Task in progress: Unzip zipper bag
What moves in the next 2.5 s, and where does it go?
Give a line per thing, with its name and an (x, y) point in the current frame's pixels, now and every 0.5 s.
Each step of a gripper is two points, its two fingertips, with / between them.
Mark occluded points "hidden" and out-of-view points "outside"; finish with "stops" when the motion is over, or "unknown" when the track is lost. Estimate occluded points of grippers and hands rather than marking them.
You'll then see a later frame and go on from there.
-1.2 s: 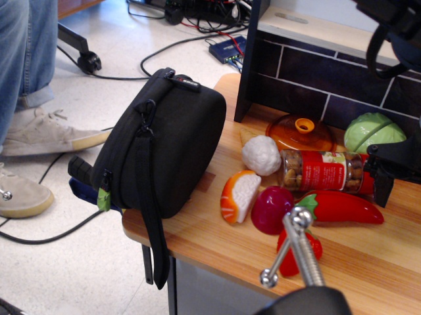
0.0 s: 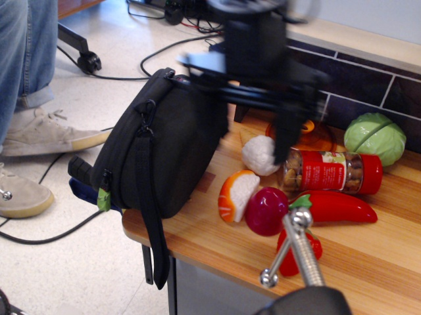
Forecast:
black robot gripper: (212, 147)/(280, 163) (139, 174)/(195, 195) (67, 201)/(111, 228) (75, 212)/(116, 239) (88, 219)/(110, 233) (102, 196)/(114, 203)

